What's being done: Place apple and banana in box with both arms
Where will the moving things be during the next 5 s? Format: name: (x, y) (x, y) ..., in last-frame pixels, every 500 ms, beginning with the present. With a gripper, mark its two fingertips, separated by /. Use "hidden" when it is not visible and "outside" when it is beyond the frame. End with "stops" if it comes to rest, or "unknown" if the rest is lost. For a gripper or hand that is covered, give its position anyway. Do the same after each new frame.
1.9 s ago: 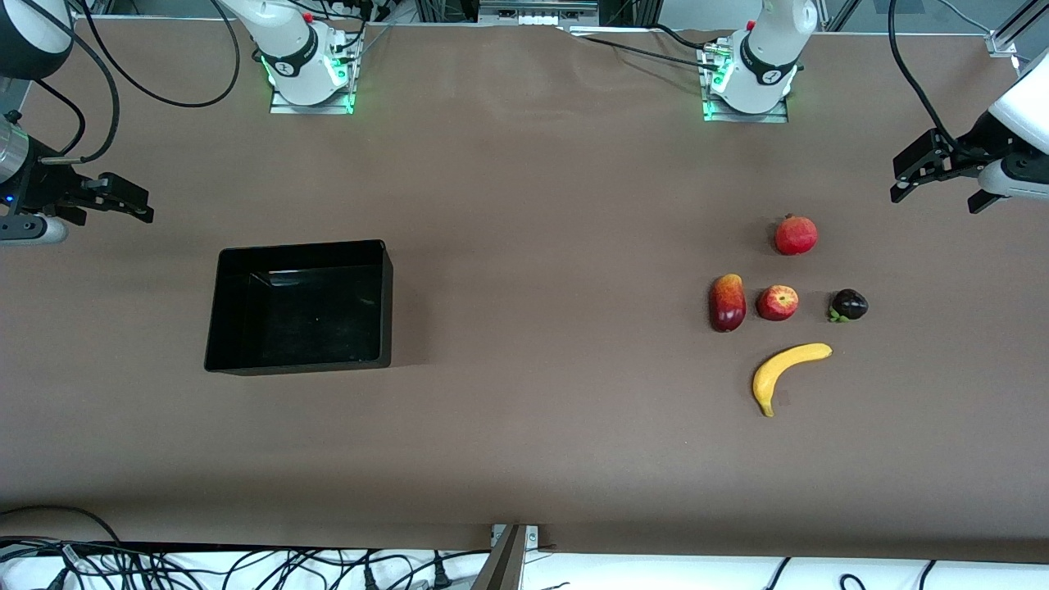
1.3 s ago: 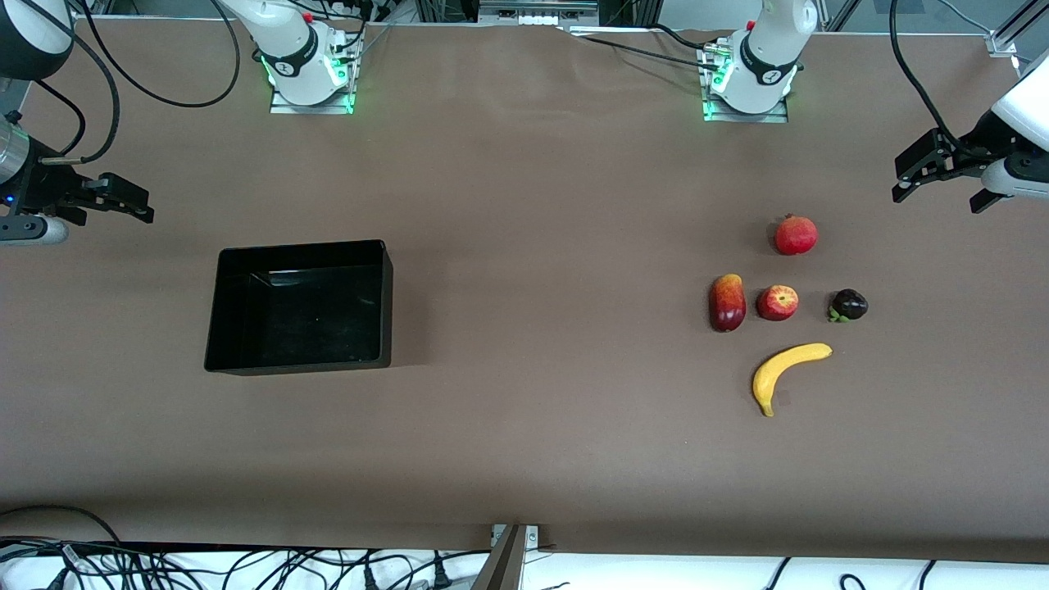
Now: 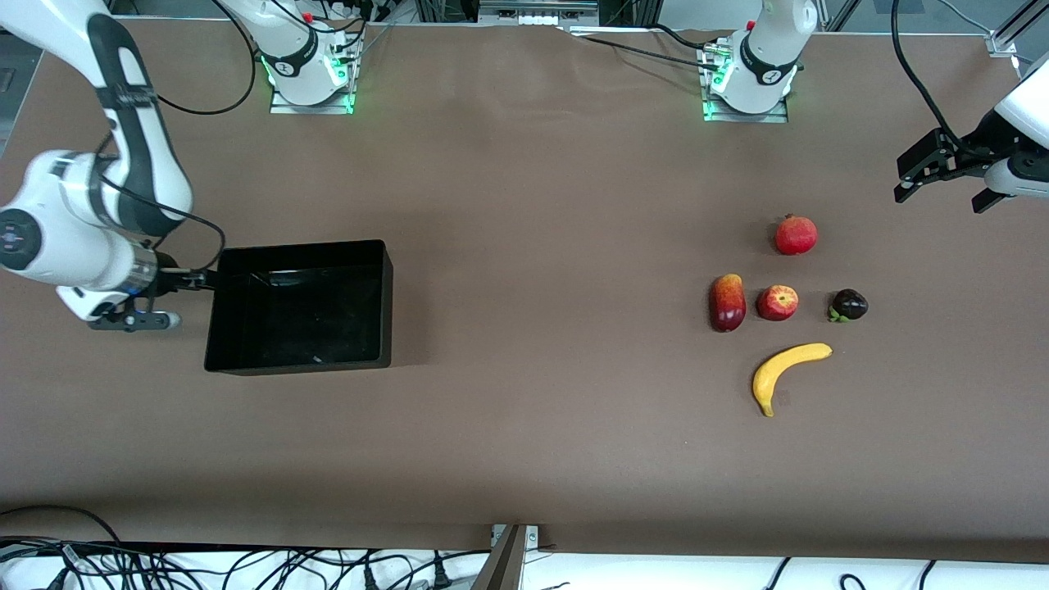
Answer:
black box: (300, 306) (299, 307) (303, 313) (442, 307) (567, 301) (597, 294) (616, 290) stops
robot's left gripper: (898, 197)/(970, 207) (898, 197)/(970, 207) (899, 197)/(970, 207) (900, 197)/(971, 207) (893, 192)/(964, 202) (898, 189)/(969, 199) (880, 206)/(947, 216) (835, 274)/(890, 283) (786, 278)/(831, 294) (776, 281)/(814, 308) (758, 286)/(794, 311)
robot's right gripper: (176, 285)/(222, 285) (222, 291)/(237, 291) (225, 292)/(226, 292) (306, 290)/(308, 290) (492, 270)/(494, 270) (533, 265)/(542, 265) (516, 271)/(556, 269) (370, 292)/(423, 289) (242, 296)/(299, 300) (136, 264)/(196, 266) (115, 242)/(174, 245)

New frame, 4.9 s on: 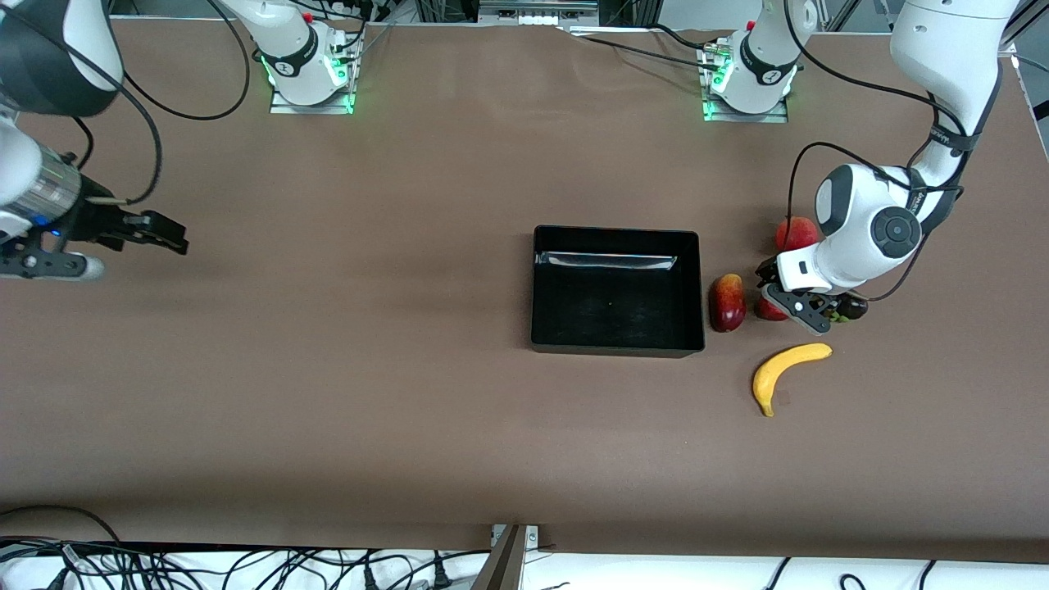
red-yellow apple: (777, 302) (778, 305) (683, 282) (585, 259) hidden (569, 282) stops
yellow banana: (783, 370) (783, 370) (783, 370) (783, 370) (783, 370) (783, 370) (783, 370) (783, 370) (783, 370) (785, 373) (763, 364)
robot's left gripper: (761, 286)/(796, 312) (763, 295)/(788, 313) (705, 286)/(737, 303) (568, 251)/(599, 259) (556, 277)/(585, 283) (551, 280)/(586, 288) (675, 316)/(723, 325) (770, 332)/(810, 359) (769, 337)/(802, 368) (774, 350)/(788, 363) (742, 341)/(755, 354)
robot's right gripper: (124, 245)/(182, 248) (104, 218)/(164, 222) (105, 218)/(165, 223) (108, 218)/(167, 222) (108, 218)/(167, 222) (108, 218)/(168, 222) (108, 218)/(168, 222) (108, 218)/(168, 222) (114, 218)/(173, 222) stops

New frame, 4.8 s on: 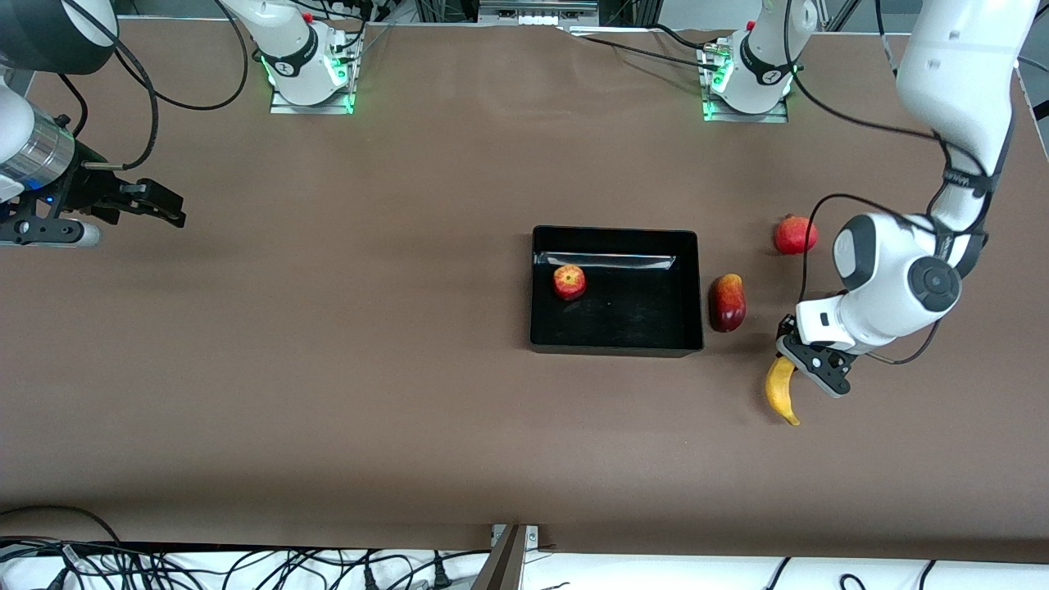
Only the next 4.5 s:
yellow banana: (787, 375) (735, 349) (683, 323) (638, 300) (633, 290) stops
robot's left gripper: (779, 355)/(792, 367) (662, 305)/(674, 318) (634, 281)/(646, 292) (635, 275)/(646, 287) (629, 259)/(640, 271) (628, 265)/(639, 276) (630, 266)/(644, 281) (666, 272)/(703, 302) (801, 229)/(855, 252) (867, 193)/(929, 205)

